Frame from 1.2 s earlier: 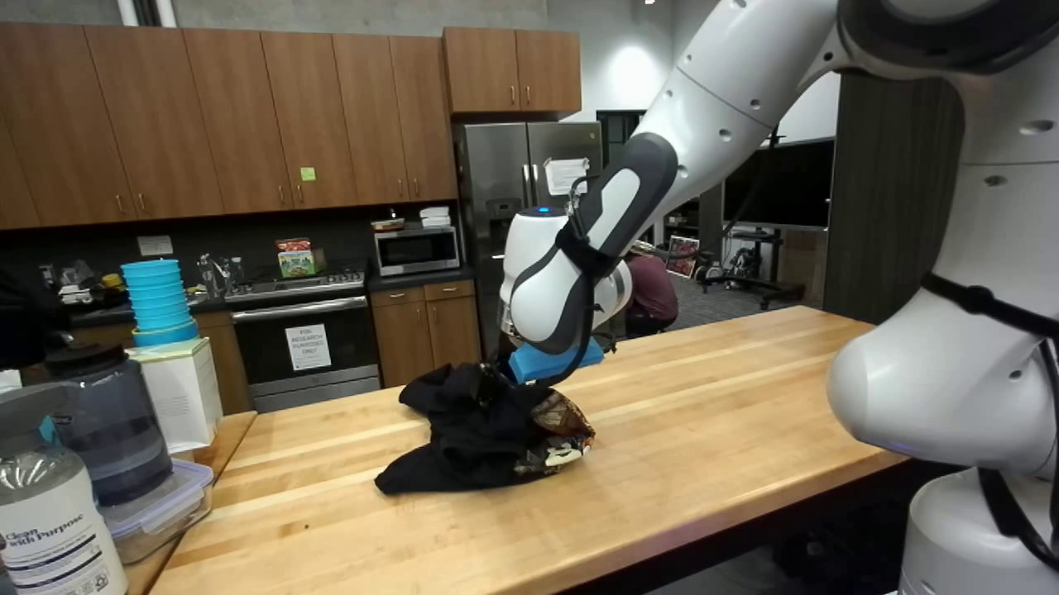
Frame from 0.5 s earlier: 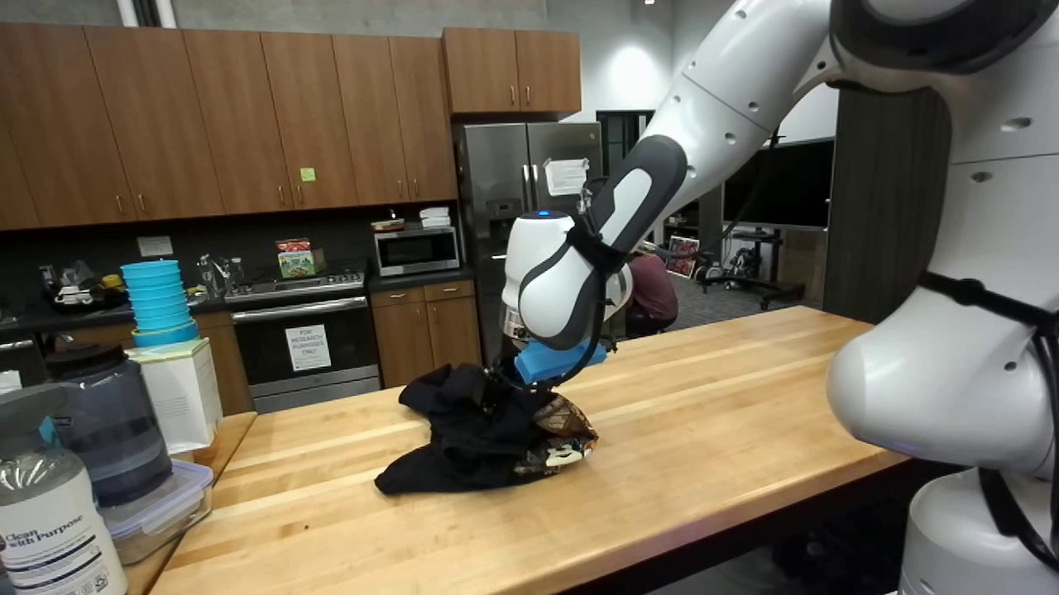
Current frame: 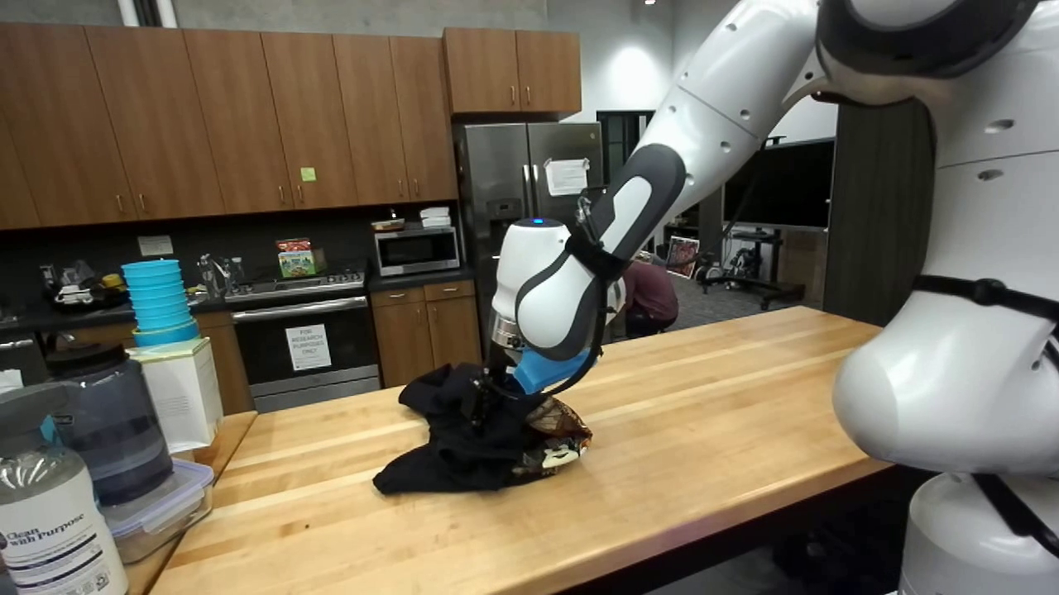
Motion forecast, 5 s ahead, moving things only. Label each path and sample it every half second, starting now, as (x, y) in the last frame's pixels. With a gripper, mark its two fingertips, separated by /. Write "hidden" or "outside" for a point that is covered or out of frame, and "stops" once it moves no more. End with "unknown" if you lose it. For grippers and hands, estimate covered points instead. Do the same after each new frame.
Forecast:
black garment with printed graphic: (488, 435) (492, 427) (503, 405) (518, 392) stops
gripper: (519, 416)/(479, 434) (537, 415)/(498, 434) (548, 405)/(507, 415) (563, 400)/(521, 402) (562, 387)/(520, 383) (564, 344)/(522, 336) (561, 317)/(516, 313) (529, 332)/(482, 337) (513, 375)/(468, 390) (512, 447)/(472, 471) (509, 448)/(469, 472)

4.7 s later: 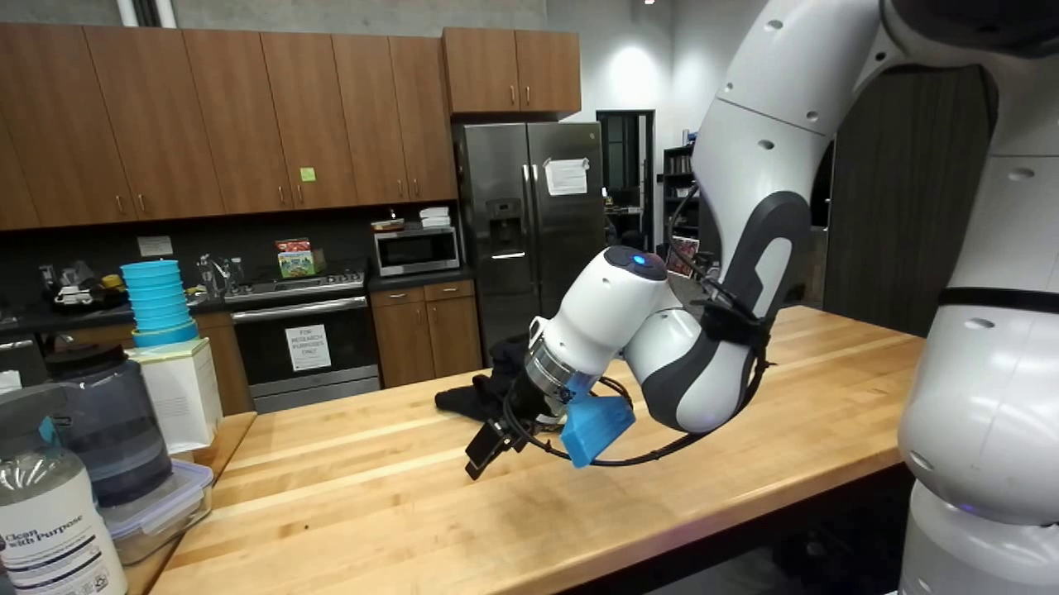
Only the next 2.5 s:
gripper: (511, 449)/(471, 473) (509, 448)/(469, 472) (509, 448)/(469, 472) (494, 423)/(455, 447) (465, 364)/(424, 390) (459, 327)/(417, 353)

